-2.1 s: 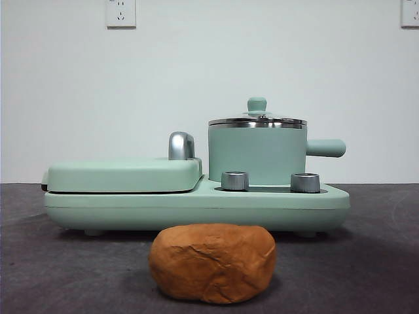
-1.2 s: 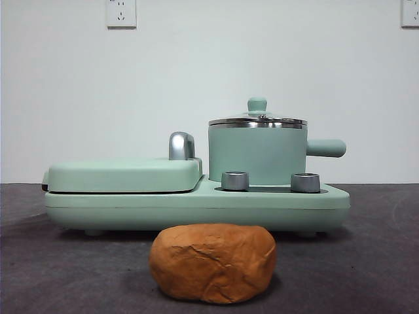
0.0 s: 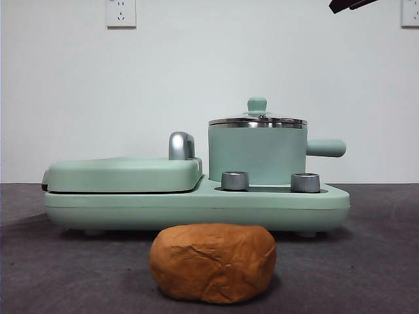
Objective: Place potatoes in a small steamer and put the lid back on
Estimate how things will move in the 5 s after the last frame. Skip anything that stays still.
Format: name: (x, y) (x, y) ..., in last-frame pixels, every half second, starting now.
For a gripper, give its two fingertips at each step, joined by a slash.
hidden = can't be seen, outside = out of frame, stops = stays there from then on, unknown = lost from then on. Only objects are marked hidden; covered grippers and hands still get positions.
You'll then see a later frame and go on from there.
glass lid with green knob: (257, 114) (257, 114) (257, 114) (257, 114) (257, 114) (257, 114) (257, 114) (257, 114) (257, 113) (250, 99) (228, 59)
left gripper: outside outside (200, 32)/(225, 23) (233, 75)/(259, 66) (244, 102)/(270, 95) (248, 111)/(272, 109) (259, 108)/(271, 107) (261, 108)/(270, 107) (261, 106)/(269, 105) (254, 88)/(262, 86) (232, 44)/(240, 41)

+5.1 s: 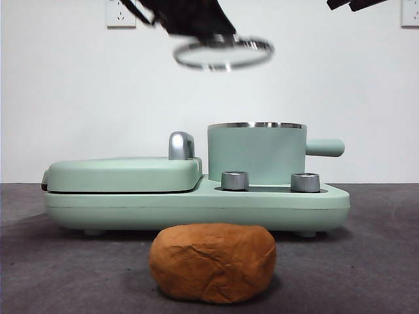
brown potato: (213, 263) (213, 263) (213, 263) (213, 263) (213, 263) (221, 268) (269, 194) (308, 81) (278, 72) (262, 109) hidden
glass lid with green knob: (223, 50) (191, 6) (178, 1) (177, 2) (177, 2) (176, 2) (162, 2) (140, 1) (135, 1) stops
right gripper: (331, 9)/(354, 10) (323, 4)/(345, 7) (286, 1)/(304, 13) (233, 88)/(255, 90) (202, 205)/(227, 191) (214, 256)/(234, 234) (264, 196)/(279, 178) (299, 78)/(314, 72) (268, 69)/(286, 65) (252, 107)/(271, 103) (251, 133)/(269, 129)

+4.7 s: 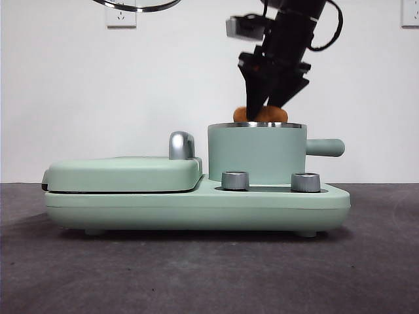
glass lid with green knob: (135, 1) (137, 1) (137, 1) hidden (192, 9) (244, 59) (255, 97) (255, 110) stops
left gripper: outside outside outside outside outside (250, 46)/(259, 44) (258, 85)/(266, 82) (259, 100)/(267, 98) (259, 104)/(268, 102) stops
right gripper: (251, 120)/(269, 116) (251, 138)/(269, 134) (248, 129)/(270, 127) outside outside outside outside outside outside outside outside

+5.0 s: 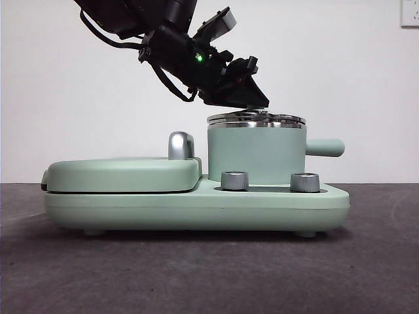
left gripper: (260, 107)/(268, 105) (261, 106)/(269, 104) (262, 106)/(271, 104) (262, 106)/(271, 104) (262, 107)/(271, 105) (262, 107)/(272, 106) (261, 110)/(272, 109) (252, 113)/(276, 110) (236, 52)/(262, 41) outside outside

